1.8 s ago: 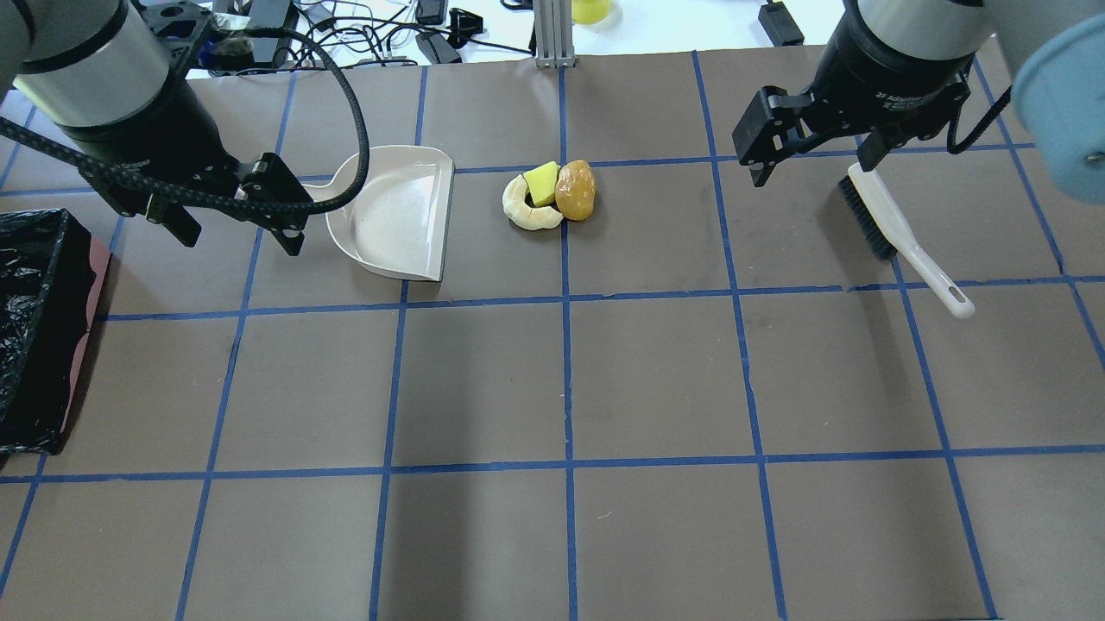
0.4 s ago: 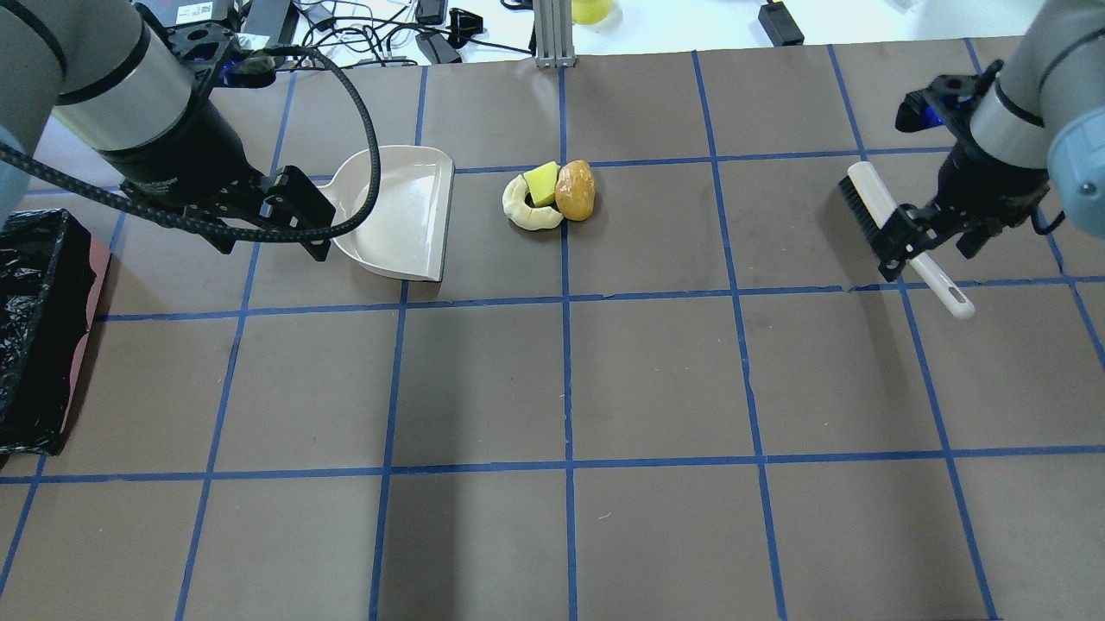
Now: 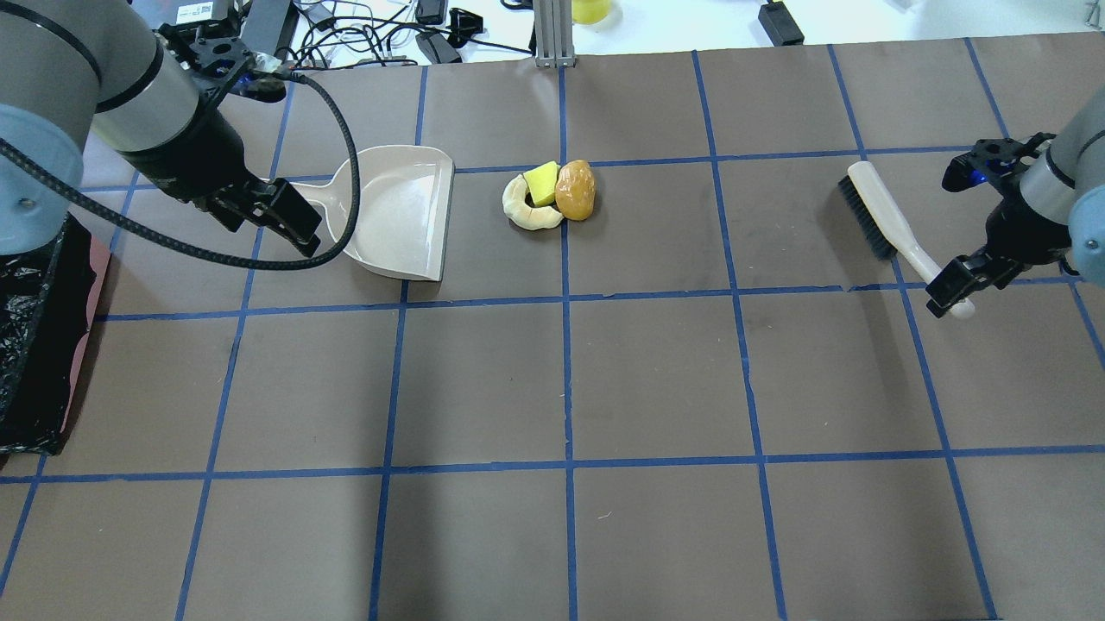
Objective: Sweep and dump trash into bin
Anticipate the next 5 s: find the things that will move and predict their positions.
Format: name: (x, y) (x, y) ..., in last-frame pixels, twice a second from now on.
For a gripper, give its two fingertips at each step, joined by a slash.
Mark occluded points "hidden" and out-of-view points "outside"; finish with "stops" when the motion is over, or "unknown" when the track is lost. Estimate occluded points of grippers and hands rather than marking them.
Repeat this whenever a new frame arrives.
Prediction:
white hand brush with black bristles: (898, 231) (898, 231) (897, 231) (893, 230) (883, 209) (815, 191) (707, 186) (627, 192) (587, 200) (562, 207) (537, 214)
pale curved pastry: (527, 207) (527, 207) (527, 207) (527, 207) (527, 207) (527, 207) (527, 207) (527, 207) (518, 209) (501, 213) (483, 218)
robot's left gripper: (245, 230)/(313, 252) (236, 214)/(266, 262) (260, 181)/(259, 236) (273, 153)/(257, 205) (276, 158)/(261, 206) (274, 166)/(259, 213) (292, 175)/(279, 217) (290, 189)/(284, 208) stops
robot's right gripper: (932, 312)/(990, 287) (927, 305)/(977, 278) (917, 308)/(961, 288) (930, 304)/(946, 298) (922, 282)/(939, 277) (836, 259)/(856, 255) (699, 251)/(719, 250) (621, 260)/(640, 259) (589, 269)/(607, 268) (565, 276)/(584, 275) (542, 286)/(560, 284)

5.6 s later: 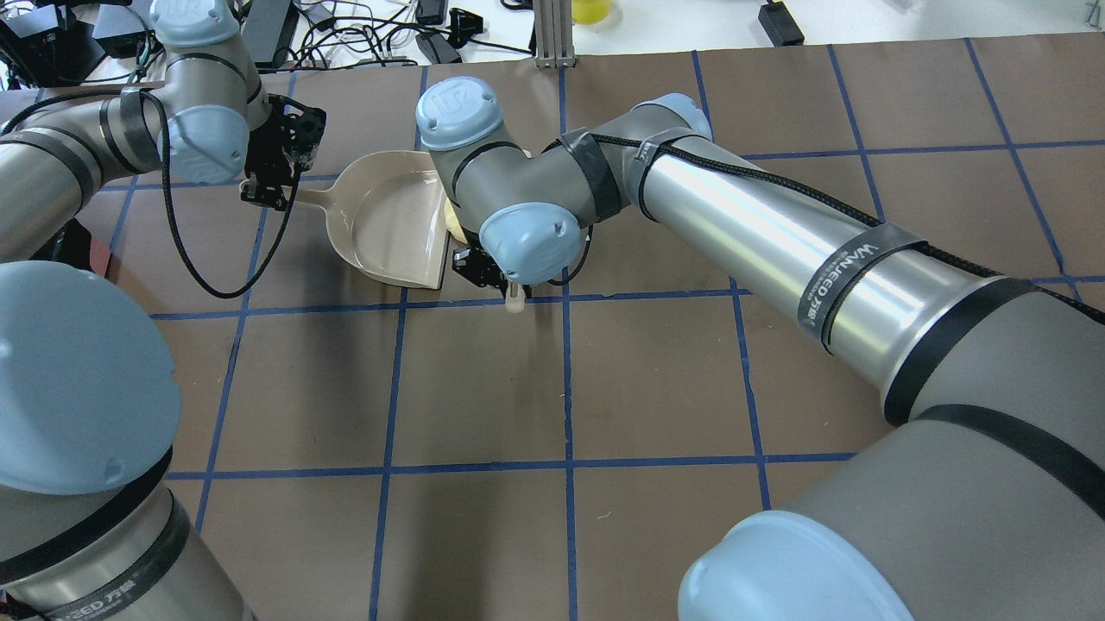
beige dustpan: (378, 216) (379, 216) (380, 216) (380, 216) (380, 216) (380, 216) (381, 216) (385, 216) (384, 209) (317, 204) (206, 215)
white hand brush with black bristles: (509, 223) (492, 226) (474, 229) (455, 233) (435, 231) (414, 227) (408, 221) (443, 199) (551, 161) (685, 175) (765, 192)
yellow sponge piece: hidden hidden (373, 220) (372, 219) hidden hidden hidden (376, 221) (373, 216) (304, 211) hidden
pale curved pastry: (464, 224) (416, 240) (383, 250) (381, 252) hidden hidden hidden (389, 250) (387, 244) (317, 243) hidden
brown potato-shaped toy: hidden hidden hidden hidden hidden hidden hidden (397, 186) (394, 181) (327, 175) hidden
robot's left gripper: (291, 196)/(286, 213) (292, 195)/(287, 211) (293, 194)/(288, 211) (293, 194)/(288, 211) (293, 194)/(288, 211) (296, 196)/(290, 213) (297, 199)/(292, 215) (299, 199)/(294, 216) (296, 194)/(291, 211) (225, 185)/(218, 202) (78, 197)/(67, 216)
robot's right gripper: (510, 296)/(528, 295) (487, 298)/(505, 297) (472, 301)/(491, 300) (444, 304)/(463, 305) (412, 299)/(431, 302) (386, 290)/(405, 294) (380, 287)/(399, 291) (429, 269)/(448, 272) (549, 232)/(568, 235) (688, 243)/(707, 244) (794, 257)/(815, 257)

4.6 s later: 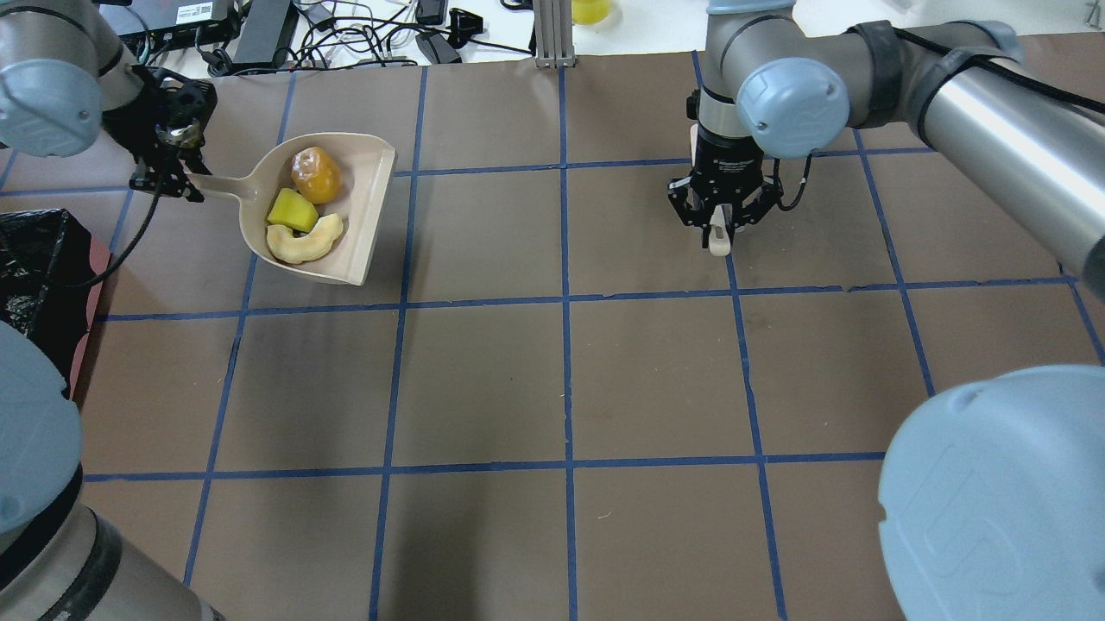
beige dustpan: (306, 204) (187, 217) (68, 231) (5, 249) (3, 259) hidden hidden hidden hidden (3, 296) (5, 305)
white hand brush with black bristles: (706, 178) (777, 195) (847, 212) (890, 216) (899, 214) (900, 219) (896, 225) (895, 230) (896, 240) stops
robot's left gripper: (208, 186)/(201, 204) (45, 197)/(33, 217) outside outside outside outside outside outside outside outside outside
robot's right gripper: (705, 246)/(724, 246) (815, 262)/(836, 261) (890, 292)/(910, 290) (909, 288)/(929, 285) (915, 286)/(935, 284) (913, 290)/(933, 289) (909, 296)/(929, 294) (906, 295)/(931, 294) (897, 290)/(947, 287) (921, 244)/(985, 239) (973, 150)/(1064, 147)

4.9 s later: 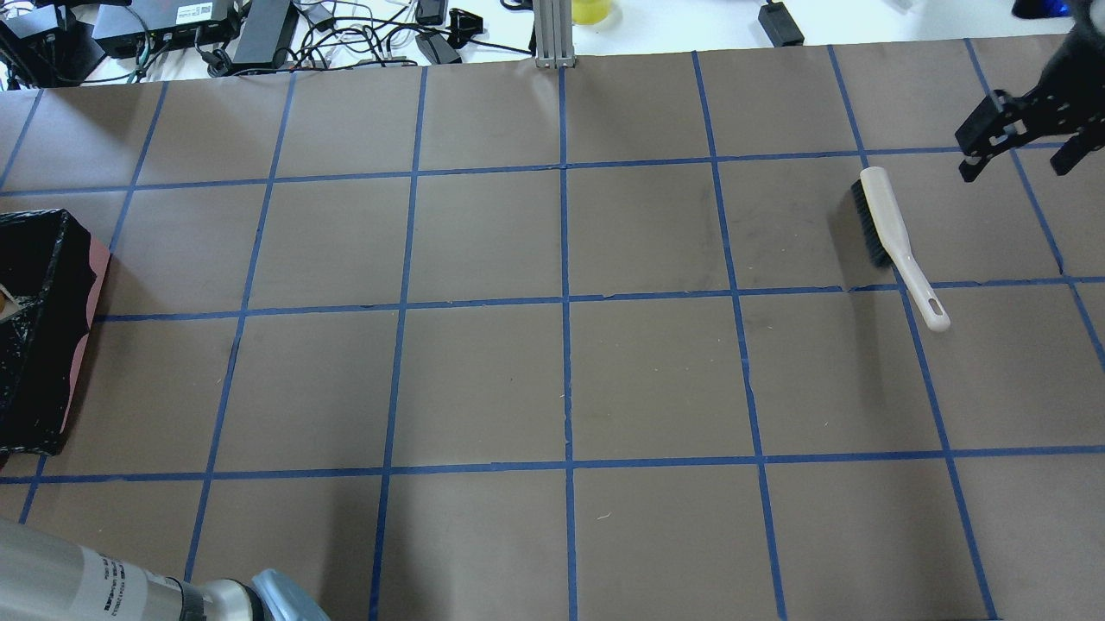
beige dustpan: (5, 305) (4, 305) (3, 304) (2, 299) (4, 308) (3, 306) (7, 283) (34, 235) (115, 192) (194, 169) (273, 147)
yellow sponge piece: hidden hidden hidden hidden hidden hidden hidden (31, 230) (136, 187) (215, 167) (291, 150)
robot's left gripper: outside outside outside outside outside outside outside outside (9, 137)/outside (130, 135)/(121, 156) (188, 139)/(183, 159)
robot's right gripper: (967, 173)/(1053, 168) (881, 124)/(976, 123) (772, 141)/(870, 138) (764, 188)/(864, 184) (762, 162)/(860, 157) (759, 155)/(856, 150) (773, 167)/(871, 159) (763, 171)/(860, 164) stops

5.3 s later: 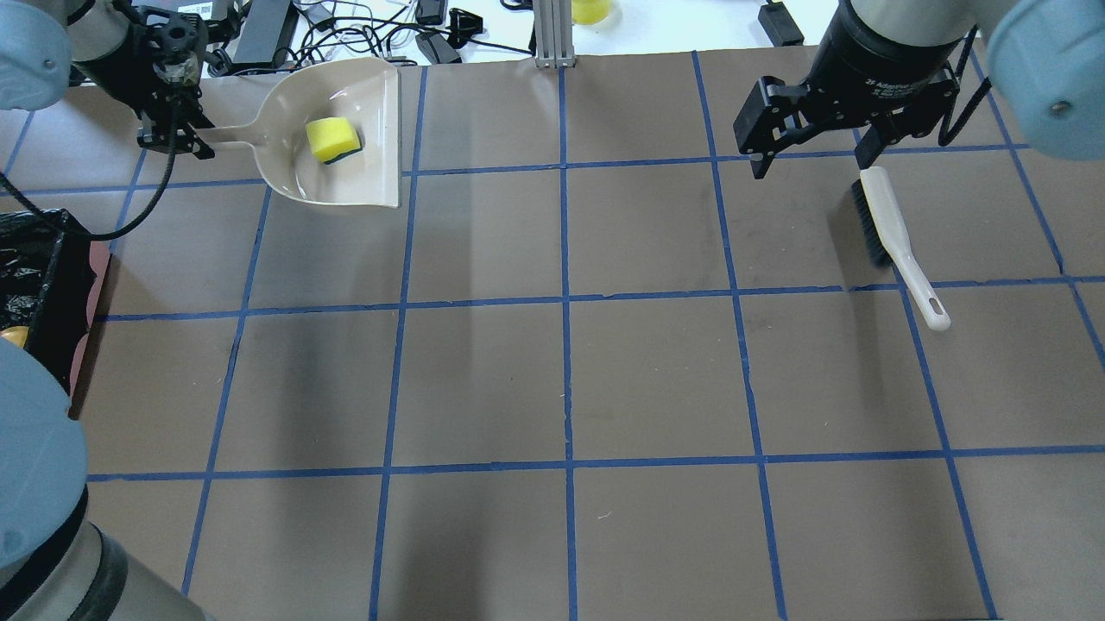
beige dustpan: (316, 135) (349, 160) (375, 184) (382, 195) (376, 203) (374, 200) (311, 181) (97, 199) hidden hidden hidden
yellow sponge piece: (333, 140) (364, 165) (389, 187) (396, 197) (392, 203) (388, 202) (324, 180) (94, 189) hidden hidden hidden
robot's left gripper: (213, 141)/(210, 160) (259, 171)/(259, 188) (278, 201)/(278, 217) (286, 205)/(285, 222) (282, 196)/(278, 213) (279, 191)/(276, 208) (216, 168)/(210, 186) outside outside outside outside

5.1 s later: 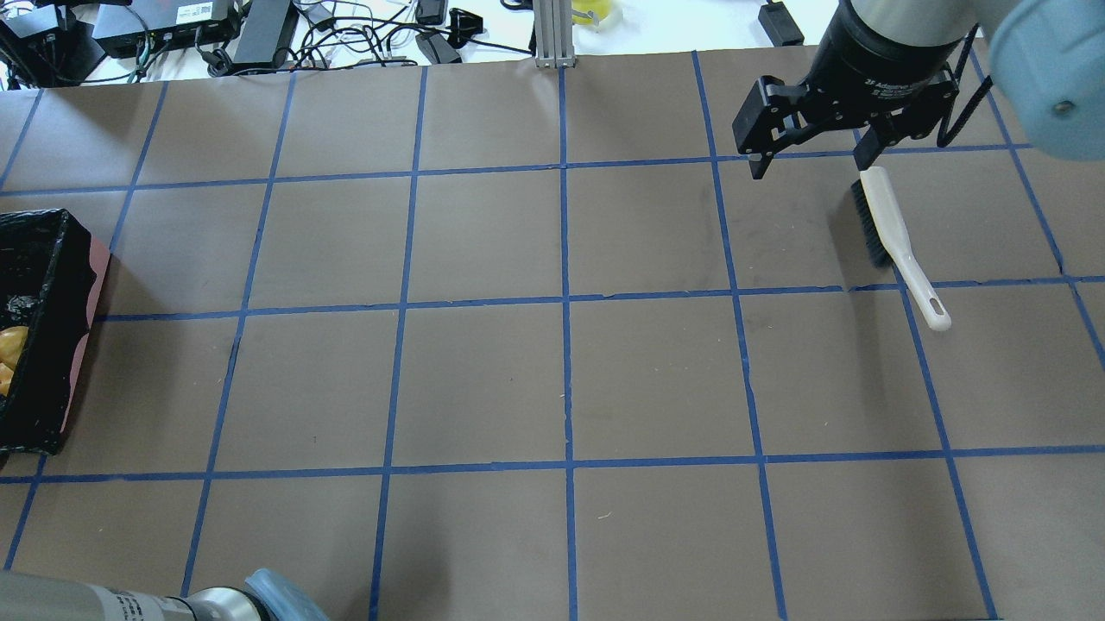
beige dustpan: hidden hidden hidden hidden (28, 186) (119, 188) (229, 189) (339, 191) (369, 201) (377, 212) (385, 207)
robot's left gripper: outside outside outside outside outside (59, 85)/(48, 109) (208, 126)/(202, 146) (270, 159)/(263, 176) (286, 183)/(278, 199) (291, 189)/(284, 205) (296, 188)/(291, 204)

